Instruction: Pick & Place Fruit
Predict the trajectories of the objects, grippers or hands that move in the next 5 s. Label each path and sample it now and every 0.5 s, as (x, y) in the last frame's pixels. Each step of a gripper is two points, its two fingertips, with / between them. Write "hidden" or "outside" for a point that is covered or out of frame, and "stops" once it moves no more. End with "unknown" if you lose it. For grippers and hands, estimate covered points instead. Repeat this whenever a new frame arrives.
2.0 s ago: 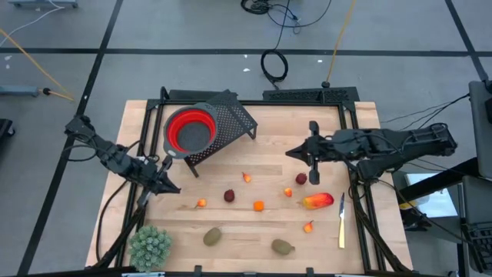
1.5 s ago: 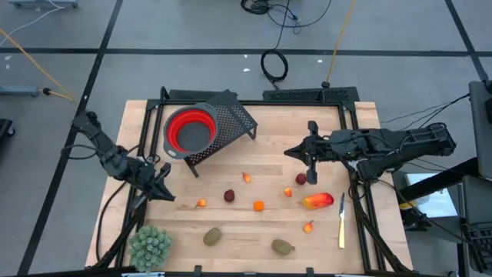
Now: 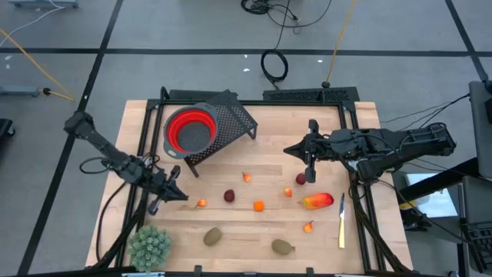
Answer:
robot's left gripper: (188, 201)/(188, 201) (193, 195)/(193, 195) (194, 193)/(194, 193) (194, 194)/(194, 194) (193, 195)/(193, 195) (188, 204)/(187, 205) (191, 200)/(190, 201) (185, 195)/(185, 196) (180, 197)/(180, 197) stops
robot's right gripper: (284, 150)/(284, 150) (286, 152)/(286, 152) (287, 153)/(287, 153) (289, 160)/(289, 160) (295, 160)/(295, 159) (296, 167)/(296, 159) (295, 166)/(295, 157) (295, 166)/(295, 156) (299, 176)/(297, 166) (305, 179)/(299, 166) (307, 183)/(301, 170)

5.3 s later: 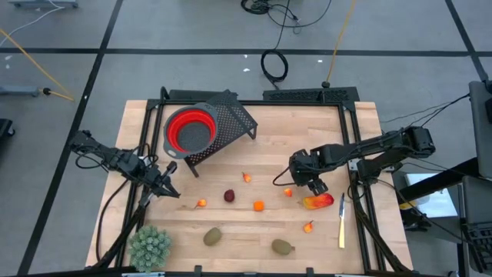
robot's right gripper: (306, 184)/(300, 172) (306, 185)/(300, 173) (304, 184)/(299, 174) (299, 183)/(296, 174) (270, 177)/(269, 167) (252, 174)/(253, 166) (250, 172)/(249, 172) (250, 171)/(249, 172) (253, 177)/(249, 172) (253, 178)/(248, 168) (253, 178)/(248, 168)

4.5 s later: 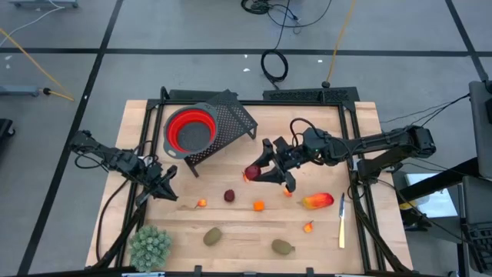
dark red plum: (252, 172) (252, 172) (252, 172) (252, 172) (253, 174) (253, 175) (253, 175) (253, 174) (252, 171) (253, 163) (253, 162)
robot's left gripper: (176, 201)/(176, 201) (176, 200)/(176, 201) (178, 204)/(178, 204) (183, 211)/(182, 211) (202, 196)/(202, 197) (227, 176)/(227, 176) (236, 160)/(236, 161) (236, 156)/(236, 156) (236, 146)/(239, 158) (243, 151)/(246, 170) (250, 152)/(254, 173)
robot's right gripper: (253, 178)/(248, 168) (253, 178)/(248, 168) (253, 178)/(248, 169) (253, 179)/(248, 169) (253, 181)/(248, 169) (253, 181)/(248, 169) (253, 181)/(248, 169) (253, 181)/(248, 169) (251, 177)/(247, 165) (253, 169)/(250, 160) (253, 167)/(250, 160)

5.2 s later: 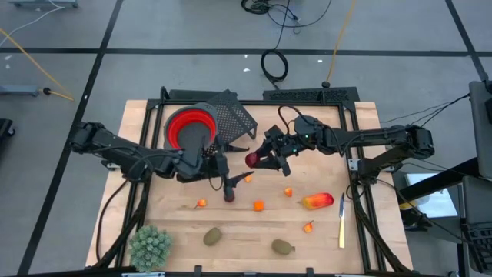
dark red plum: (253, 160) (252, 161) (252, 161) (251, 160) (250, 160) (249, 159) (247, 157) (242, 150) (235, 140) (227, 135) (224, 130)
robot's left gripper: (250, 149)/(254, 170) (250, 151)/(254, 172) (250, 149)/(254, 170) (251, 151)/(254, 171) (252, 154)/(254, 167) (251, 154)/(253, 167) (248, 150)/(252, 162) (243, 143)/(248, 154) (234, 132)/(240, 143) (225, 128)/(233, 138) (222, 124)/(230, 130)
robot's right gripper: (252, 165)/(249, 158) (252, 166)/(249, 159) (250, 168)/(248, 161) (249, 166)/(247, 158) (249, 165)/(247, 158) (249, 165)/(247, 156) (249, 163)/(249, 154) (253, 163)/(253, 154) (265, 163)/(265, 159) (283, 162)/(283, 161) (298, 156)/(298, 156)

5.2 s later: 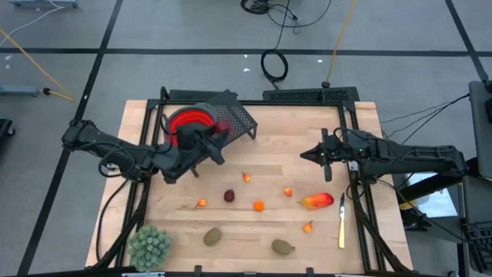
dark red plum: (222, 129) (222, 127) (220, 123) (217, 116) (218, 112) (204, 112) (201, 116) (197, 121) (198, 124) stops
robot's left gripper: (221, 124)/(229, 128) (221, 124)/(226, 124) (215, 119)/(222, 121) (218, 112)/(227, 115) (216, 108)/(224, 111) (198, 109)/(207, 112) (192, 111)/(201, 116) (189, 120)/(198, 125) (190, 124)/(198, 129) (189, 122)/(199, 129) (185, 123)/(196, 129)

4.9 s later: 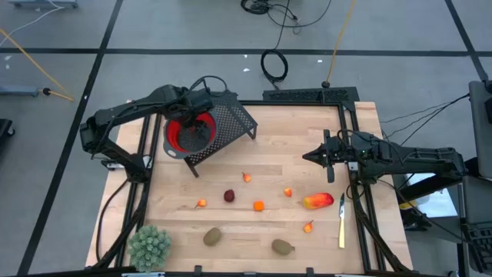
robot's left gripper: (186, 123)/(197, 130) (185, 125)/(192, 128) (205, 149)/(208, 152) (209, 191)/(209, 191) (213, 218)/(214, 218) (215, 236)/(217, 237) (209, 241)/(216, 247) (209, 235)/(222, 246) (204, 229)/(219, 242) (202, 227)/(217, 240) (204, 232)/(216, 246)

